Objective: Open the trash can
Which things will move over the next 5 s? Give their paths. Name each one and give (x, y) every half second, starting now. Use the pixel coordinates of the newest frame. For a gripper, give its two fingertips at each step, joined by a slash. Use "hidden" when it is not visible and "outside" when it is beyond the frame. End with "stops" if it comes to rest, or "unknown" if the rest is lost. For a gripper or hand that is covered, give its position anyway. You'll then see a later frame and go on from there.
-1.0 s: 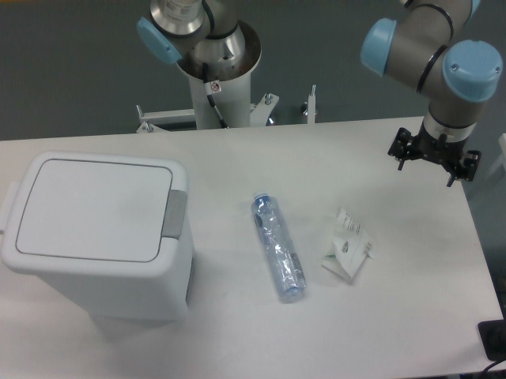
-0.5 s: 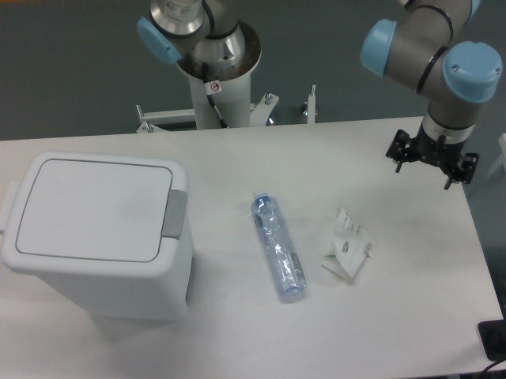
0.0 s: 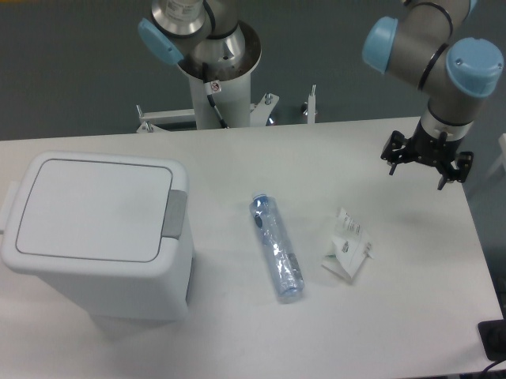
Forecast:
white trash can lid: (95, 210) (95, 210) (95, 210) (95, 210) (95, 210) (95, 210) (90, 207) (66, 196) (42, 184) (23, 175) (23, 175)
gripper: (439, 185)/(394, 172) (421, 198)/(375, 188) (401, 220)/(355, 216) (368, 239)/(316, 237) (309, 247)/(251, 239) (258, 216)/(200, 207) (239, 228)/(181, 217) (239, 230)/(182, 219) (239, 230)/(181, 219) (300, 233)/(241, 227) (388, 221)/(331, 221)

